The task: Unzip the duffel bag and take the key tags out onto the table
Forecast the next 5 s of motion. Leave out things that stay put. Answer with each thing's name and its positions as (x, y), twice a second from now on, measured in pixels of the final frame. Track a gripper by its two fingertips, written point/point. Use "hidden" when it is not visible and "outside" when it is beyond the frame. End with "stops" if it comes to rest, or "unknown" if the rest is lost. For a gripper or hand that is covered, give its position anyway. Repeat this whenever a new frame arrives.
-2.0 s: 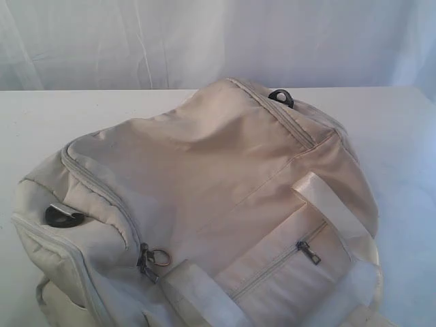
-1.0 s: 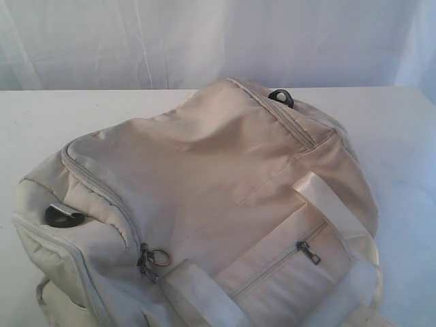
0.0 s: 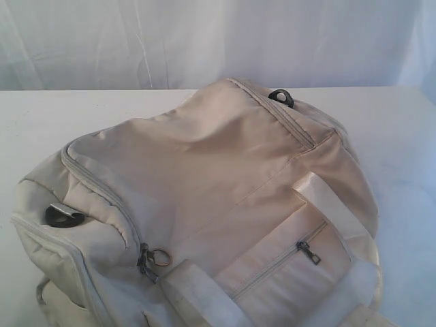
robot's left gripper: outside outside outside outside (34, 247)/(39, 250) (36, 291)/(63, 291) (59, 261)/(76, 256) (55, 248)/(57, 247) (45, 226)/(73, 206) (53, 289)/(82, 263) (50, 215)/(63, 224)
robot's right gripper: outside outside outside outside (411, 183)/(411, 183) (400, 180)/(400, 180) (400, 178)/(400, 178) (400, 178)/(400, 178) (398, 177)/(398, 177) stops

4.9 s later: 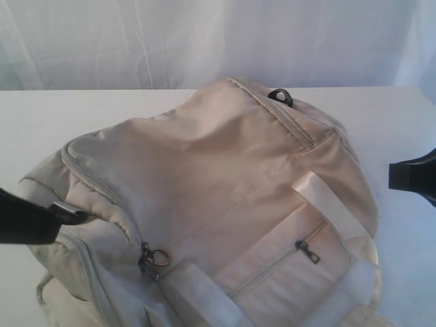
beige duffel bag: (206, 218) (206, 218) (205, 218) (200, 215) (194, 211) (192, 208) (194, 209) (201, 213) (208, 217) (214, 218) (208, 218)
robot's left gripper: (47, 235)/(64, 237) (69, 244)/(51, 311) (101, 242)/(76, 311) (85, 273)/(80, 289) (37, 217)/(34, 229) (19, 177)/(44, 230) outside/(7, 259) (3, 250)/(49, 250) (23, 267)/(67, 265) (51, 245)/(92, 242) (50, 234)/(57, 236)
robot's right gripper: (396, 177)/(396, 177) (394, 177)/(395, 177) (394, 178)/(394, 178) (393, 177)/(393, 177) (393, 177)/(393, 177) (387, 154)/(409, 155) (310, 148)/(352, 144) (309, 164)/(315, 164) (367, 180)/(373, 179) (356, 213)/(373, 210) (255, 171)/(280, 155)

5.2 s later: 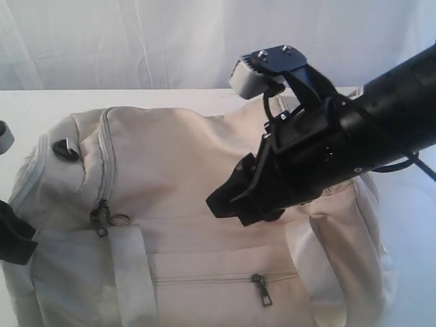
robot's left gripper: (23, 230)/(30, 232) (62, 174)/(99, 178) (105, 264)/(140, 259) (109, 278)/(145, 272) (135, 271)/(139, 270) (131, 241)/(133, 241) (124, 250)/(126, 250) (113, 268)/(114, 269) (103, 280)/(105, 281) stops
robot's right gripper: (211, 208)/(234, 188) (259, 167)/(284, 142) (261, 156)/(287, 133) (261, 155)/(287, 132) (260, 154)/(287, 131) (250, 140)/(277, 118) (191, 174)/(212, 142) (153, 222)/(165, 177) (102, 220)/(117, 174) (108, 217)/(117, 192) (114, 197)/(114, 196)

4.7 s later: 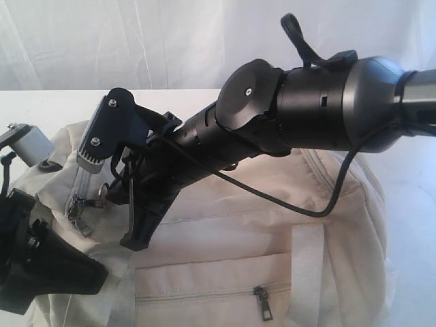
robot's left gripper: (102, 280)/(104, 281) (102, 280)/(104, 281) (102, 280)/(104, 281) (100, 278)/(102, 279) (100, 280)/(102, 281) (100, 280)/(102, 281) (100, 281)/(102, 282) (101, 281)/(102, 282) (95, 279)/(103, 285) (38, 183)/(81, 193) (90, 189)/(94, 189)
robot's right gripper: (113, 200)/(115, 193) (112, 192)/(113, 188) (108, 232)/(113, 189) (103, 238)/(105, 214) (105, 169)/(106, 167) (107, 136)/(107, 134) (108, 106)/(109, 105) (130, 95)/(130, 94) (133, 106)/(134, 105) (126, 91)/(127, 90) (125, 93)/(126, 92)

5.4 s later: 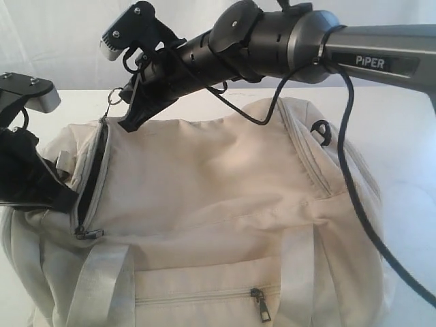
robot's left gripper: (71, 201)/(76, 202) (57, 193)/(61, 195) (56, 176)/(102, 184) (97, 170)/(129, 170) (101, 179)/(107, 179) (90, 194)/(97, 196) (74, 187)/(112, 196) (44, 194)/(84, 205) (30, 242)/(70, 253) stops
robot's right gripper: (127, 96)/(127, 95) (117, 100)/(118, 99) (117, 82)/(118, 82) (114, 86)/(114, 85) (119, 91)/(119, 91) (131, 93)/(131, 93) (137, 92)/(148, 82) (123, 82)/(143, 72) (76, 115)/(104, 104) (71, 129)/(101, 113) (81, 129)/(94, 121)

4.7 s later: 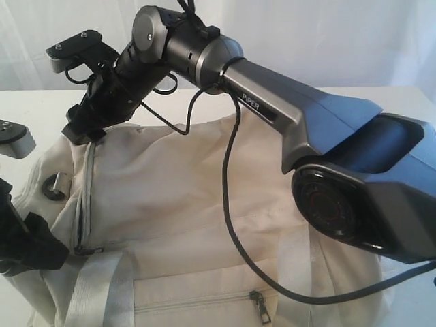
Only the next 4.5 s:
robot's left gripper: (31, 242)/(72, 253) (31, 242)/(72, 253) (32, 241)/(72, 252) (33, 239)/(73, 249) (34, 238)/(74, 248) (34, 239)/(74, 248) (35, 237)/(75, 247) stops
robot's right gripper: (73, 140)/(101, 120) (89, 118)/(90, 117) (98, 104)/(99, 103) (114, 105)/(114, 105) (123, 115)/(124, 115) (127, 124)/(128, 124) (131, 133)/(139, 128) (130, 102)/(137, 94) (127, 120)/(133, 98) (141, 146)/(145, 127)

